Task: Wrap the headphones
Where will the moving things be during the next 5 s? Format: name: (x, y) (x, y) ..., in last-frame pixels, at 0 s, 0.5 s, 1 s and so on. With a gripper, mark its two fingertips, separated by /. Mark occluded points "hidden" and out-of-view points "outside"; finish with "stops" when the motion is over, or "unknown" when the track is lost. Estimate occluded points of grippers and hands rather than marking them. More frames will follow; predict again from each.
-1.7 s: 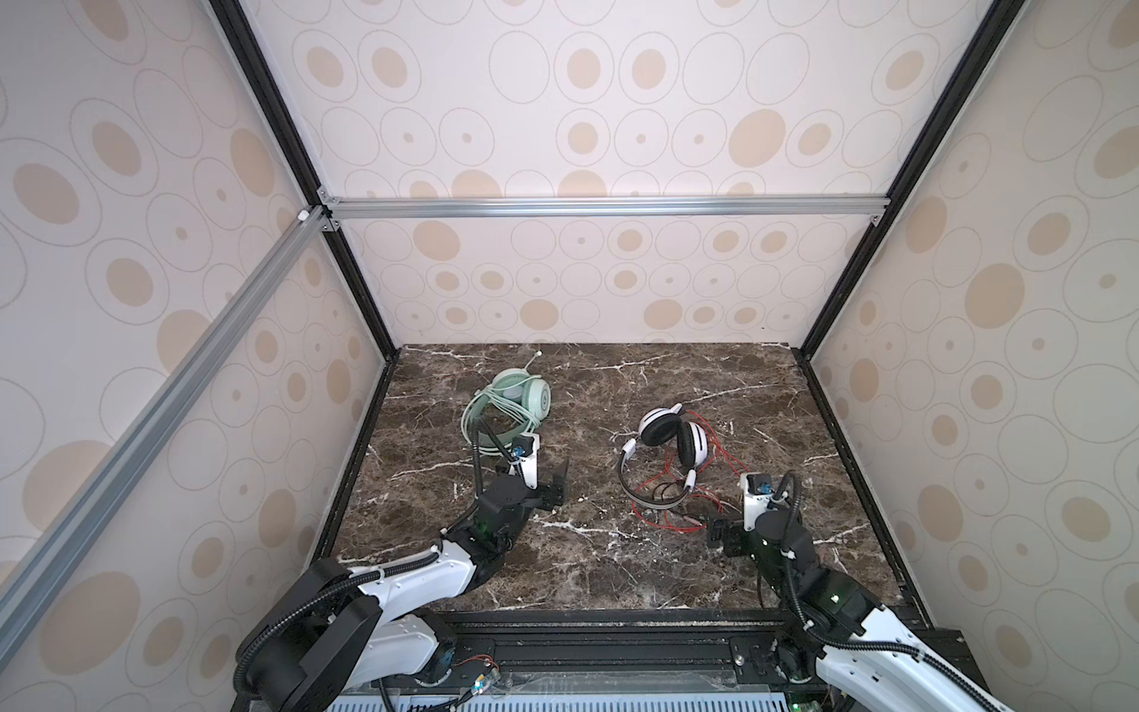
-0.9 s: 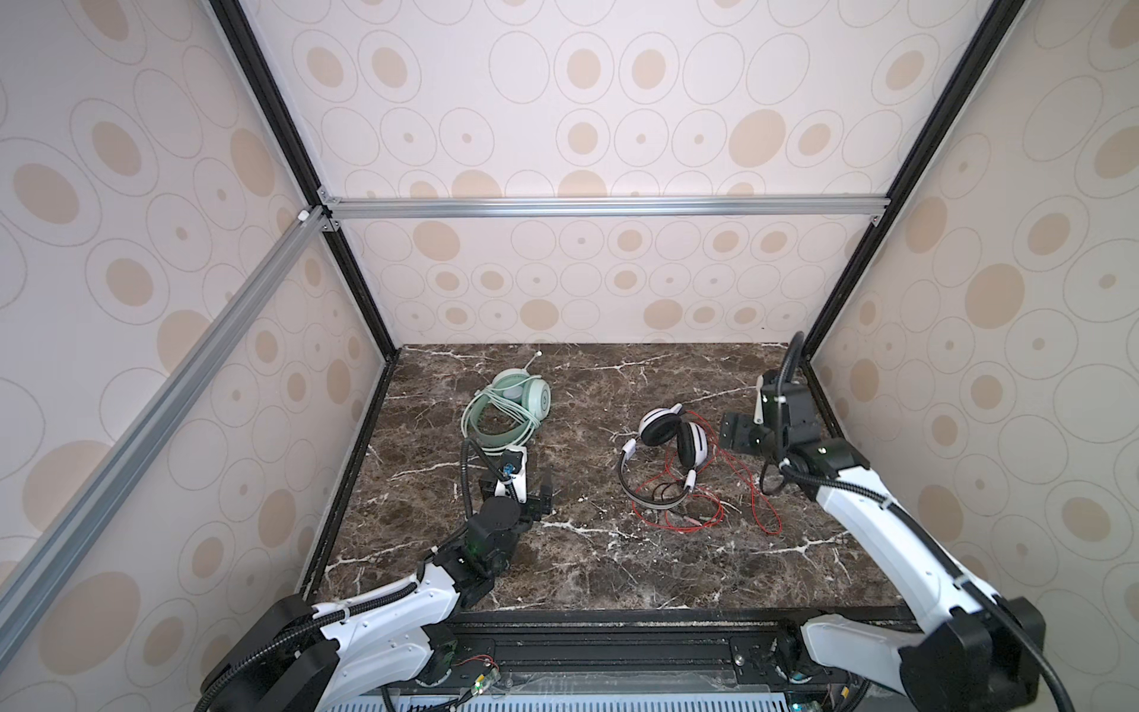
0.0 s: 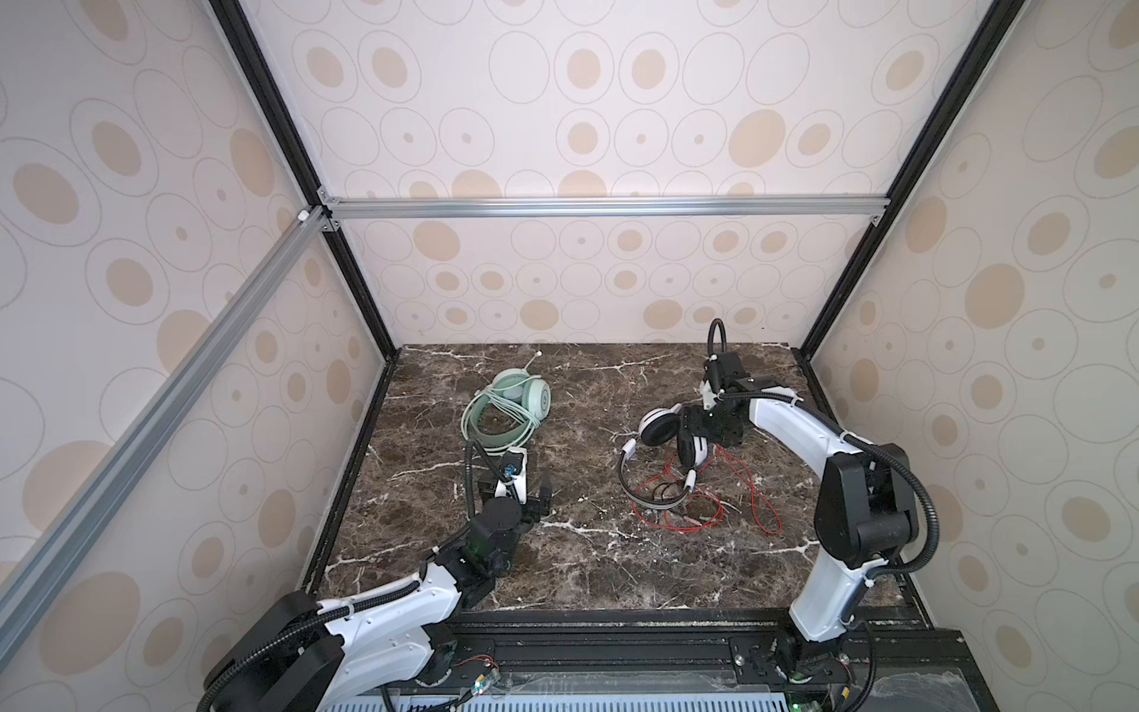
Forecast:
white and black headphones: (664, 454) (663, 453) (656, 456) (635, 468) (623, 469) (622, 462) (626, 457) (625, 456) (620, 451) (602, 452) (587, 451)
left gripper: (550, 481)/(539, 497) (551, 481)/(540, 497) (553, 480)/(544, 497) (560, 479)/(560, 497) (571, 478)/(577, 498) (587, 476)/(596, 496) (600, 478)/(608, 491) (599, 479)/(603, 487) (591, 476)/(594, 483) (555, 471)/(558, 478) (525, 468)/(529, 476)
right gripper: (685, 415)/(696, 440) (687, 419)/(696, 442) (683, 429)/(690, 450) (662, 449)/(668, 469) (646, 454)/(655, 474) (638, 446)/(650, 468) (645, 442)/(652, 468) (649, 443)/(655, 470) (650, 445)/(651, 470) (675, 446)/(678, 476) (686, 481)/(694, 506)

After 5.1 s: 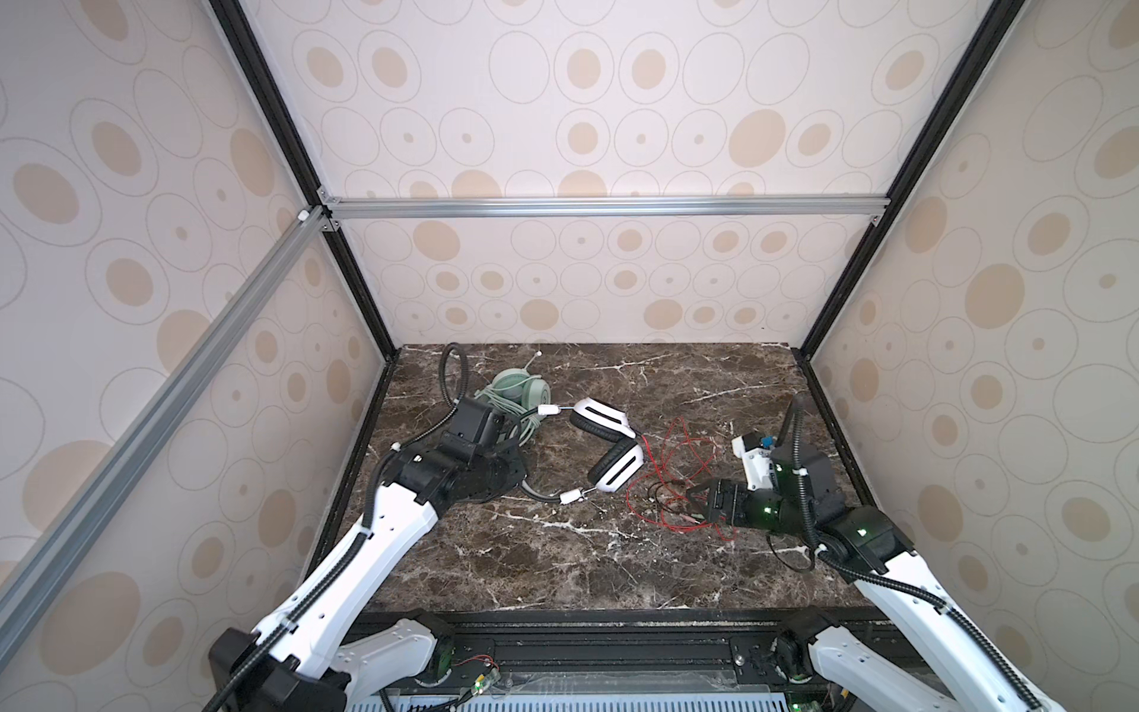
white and black headphones: (584, 450) (574, 427) (575, 437) (583, 401) (580, 394) (576, 380) (573, 366) (575, 367) (565, 378) (553, 409) (562, 445)
red headphone cable: (675, 486) (671, 483) (671, 486) (669, 478) (667, 474) (666, 469) (666, 463) (669, 463) (686, 448) (691, 452) (677, 475)
left gripper: (520, 468)/(523, 475) (508, 455)/(512, 462) (509, 457)/(512, 464) (511, 429)/(514, 436) (506, 418)/(510, 425) (502, 405)/(506, 412) (499, 392)/(502, 400) (500, 393)/(504, 400) (494, 404)/(497, 411) (487, 425)/(490, 433) (502, 446)/(506, 453)
right gripper: (687, 490)/(696, 513) (682, 481)/(694, 508) (670, 469)/(681, 494) (671, 478)/(681, 501) (673, 503)/(686, 519) (674, 497)/(684, 513) (674, 492)/(682, 508) (689, 485)/(693, 492) (731, 423)/(734, 431) (746, 417)/(750, 425) (700, 438)/(705, 444)

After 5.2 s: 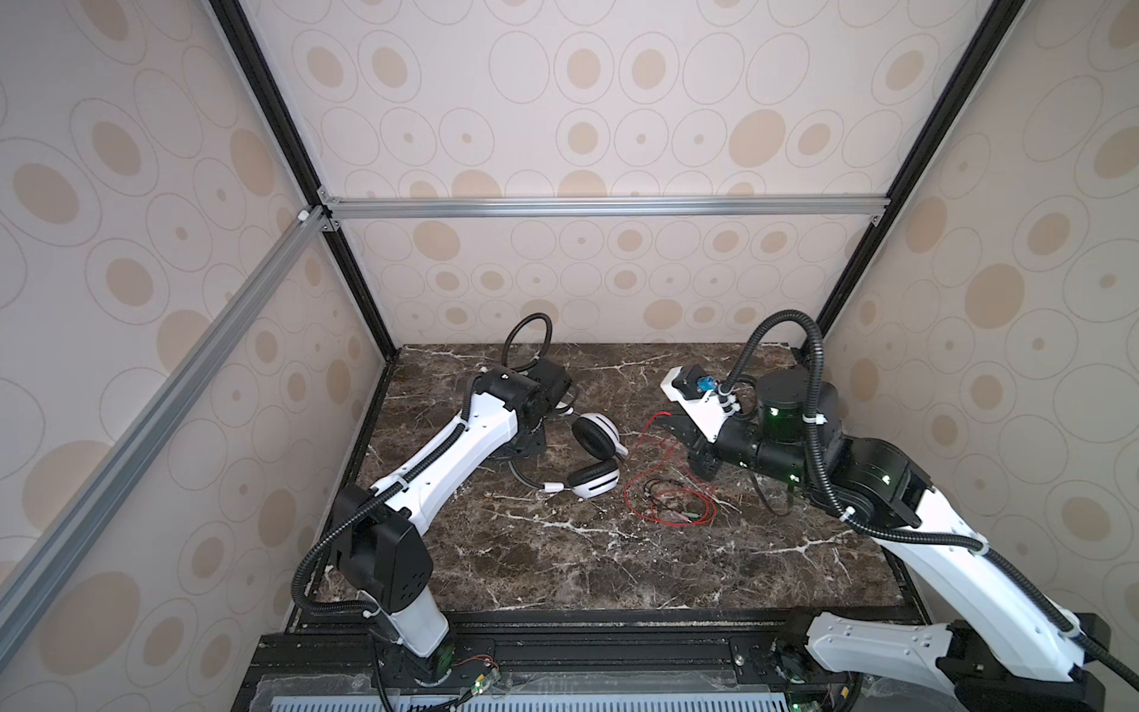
white and black headphones: (573, 454) (598, 463) (616, 462) (646, 464) (654, 467) (627, 428) (594, 365) (598, 341) (598, 325) (580, 307) (553, 298)
red headphone cable: (673, 481) (673, 472) (673, 467) (677, 471) (679, 479) (665, 470) (648, 451) (647, 443) (644, 436) (635, 429) (624, 430)
left gripper: (514, 450)/(518, 457) (541, 454)/(546, 461) (554, 452)/(560, 459) (576, 451)/(582, 459) (585, 451)/(590, 458) (557, 421)/(562, 429) (521, 374)/(525, 383) (523, 354)/(527, 363) (524, 342)/(527, 351) (507, 326)/(510, 335) (486, 324)/(489, 332)
right gripper: (676, 429)/(682, 434) (635, 420)/(641, 425) (637, 394)/(642, 399) (645, 389)/(649, 394) (651, 399)/(655, 406) (656, 428)/(667, 442) (658, 457)/(677, 477) (635, 457)/(656, 471) (603, 457)/(623, 467) (604, 463)/(620, 473) (610, 477)/(621, 485)

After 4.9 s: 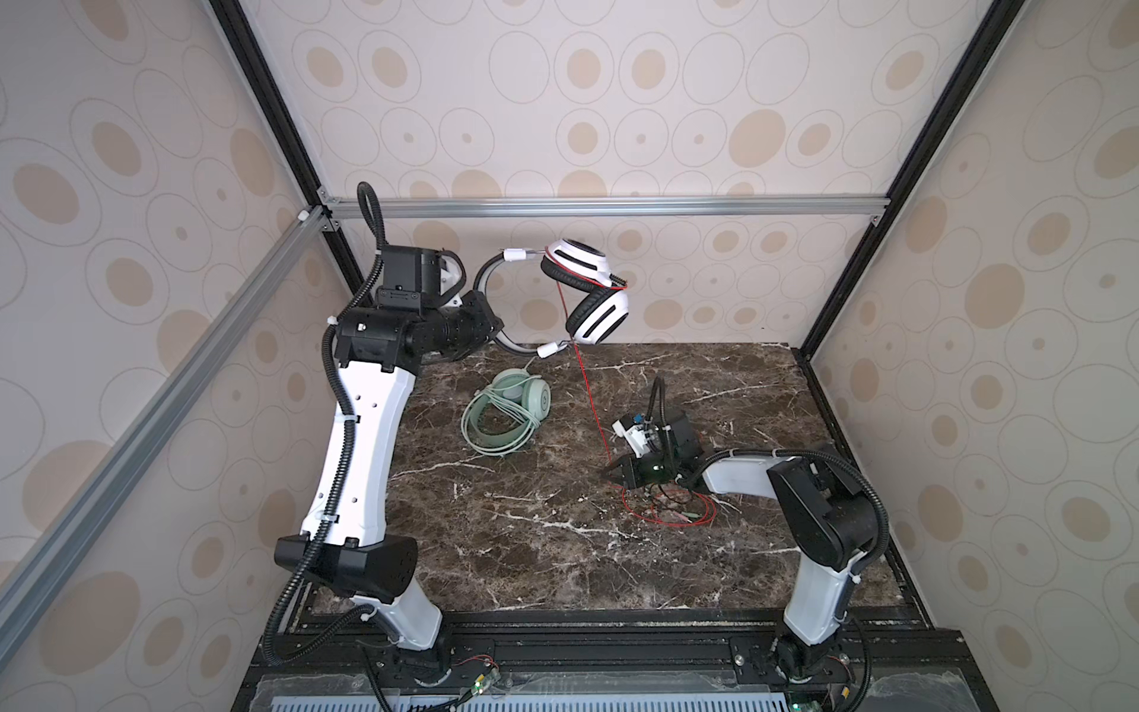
white and black headphones: (559, 295) (531, 306) (521, 336) (550, 392) (575, 441) (602, 468) (608, 465) (629, 452) (621, 424) (596, 386) (585, 364)
red headphone cable: (626, 427) (616, 442) (618, 460) (641, 481) (644, 482) (646, 477) (649, 479) (653, 480) (644, 476) (625, 469) (615, 465)
left gripper: (491, 322)/(495, 331) (464, 329)/(468, 338) (467, 356)/(471, 363) (509, 395)/(514, 402) (537, 438)/(543, 445) (552, 463)/(557, 470) (555, 460)/(560, 467) (565, 447)/(568, 456) (553, 421)/(557, 429) (528, 389)/(532, 398) (513, 372)/(516, 381)
right gripper: (605, 470)/(618, 479) (628, 506)/(635, 512) (646, 507)/(652, 512) (682, 488)/(687, 493) (669, 434)/(675, 440) (666, 383)/(669, 388) (669, 386)/(672, 391) (655, 388)/(659, 395) (645, 401)/(653, 412) (641, 423)/(653, 438) (619, 450)/(636, 465)

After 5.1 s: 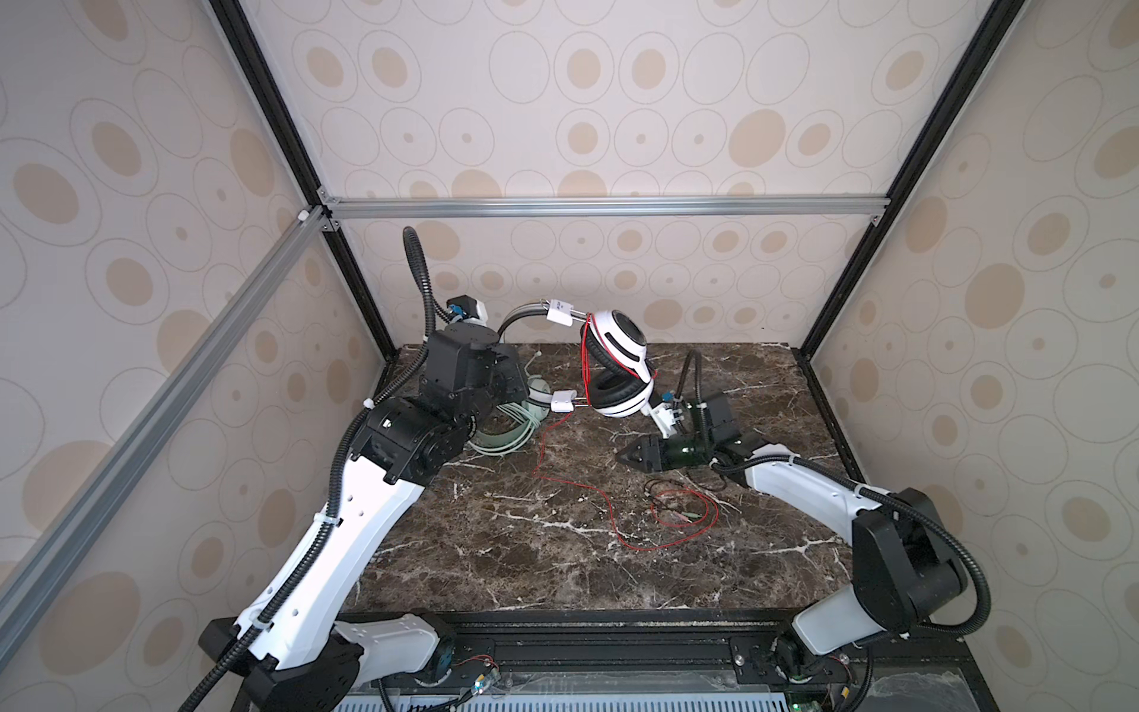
white and black headphones: (584, 361) (578, 353) (572, 346) (569, 345) (569, 345) (562, 343) (544, 337) (533, 358) (546, 416) (580, 464) (609, 497)
red headphone cable: (614, 465) (609, 463) (605, 461) (605, 461) (604, 460) (596, 455) (579, 450) (582, 461) (603, 488) (630, 498) (652, 506)
left gripper: (511, 370)/(514, 379) (502, 364)/(506, 373) (495, 360)/(499, 369) (493, 360)/(496, 368) (492, 360)/(496, 368) (488, 358)/(492, 367) (479, 354)/(483, 363) (476, 376)/(480, 385) (498, 432)/(502, 441) (532, 476)/(535, 483) (559, 497)/(562, 505)
right gripper: (616, 454)/(634, 468) (574, 470)/(594, 486) (545, 468)/(566, 488) (541, 469)/(558, 485) (538, 467)/(548, 476) (547, 475)/(552, 482) (570, 516)/(575, 522) (616, 543)/(621, 548) (676, 562)/(681, 568) (690, 536)/(696, 541) (688, 492)/(693, 497)

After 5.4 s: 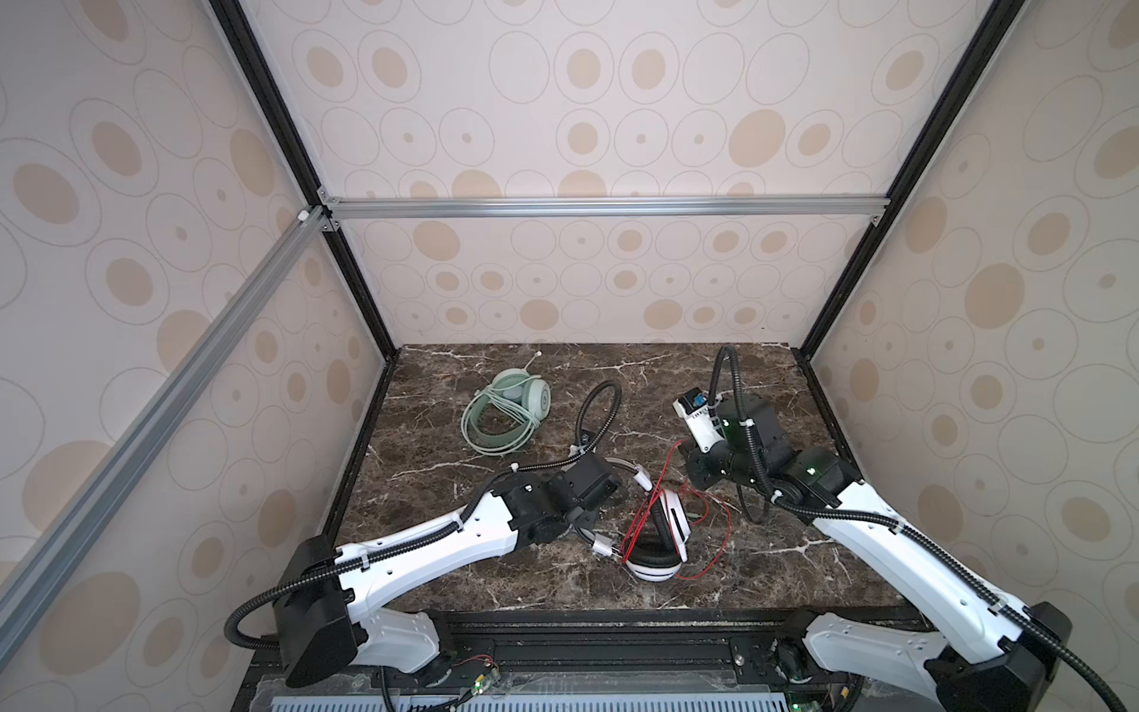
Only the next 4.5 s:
white and black headphones: (634, 522) (639, 514) (641, 443) (609, 367) (607, 365) (606, 364) (599, 358) (583, 354) (566, 367) (555, 383)
red headphone cable: (669, 513) (671, 511) (673, 493) (637, 433) (636, 430) (634, 428) (630, 423) (615, 423) (594, 438) (584, 449)
left gripper: (580, 509)/(584, 516) (582, 502)/(586, 509) (569, 434)/(573, 443) (532, 374)/(536, 383) (531, 372)/(534, 381) (529, 370)/(533, 379) (524, 366)/(527, 375) (515, 367)/(518, 376) (509, 381)/(513, 390) (502, 395)/(505, 404)
right gripper: (680, 449)/(685, 454) (671, 456)/(676, 463) (676, 468)/(685, 488) (648, 493)/(666, 511) (640, 491)/(655, 506) (631, 489)/(645, 501) (631, 498)/(641, 506) (641, 524)/(646, 529) (648, 550)/(654, 555) (657, 568)/(662, 573)

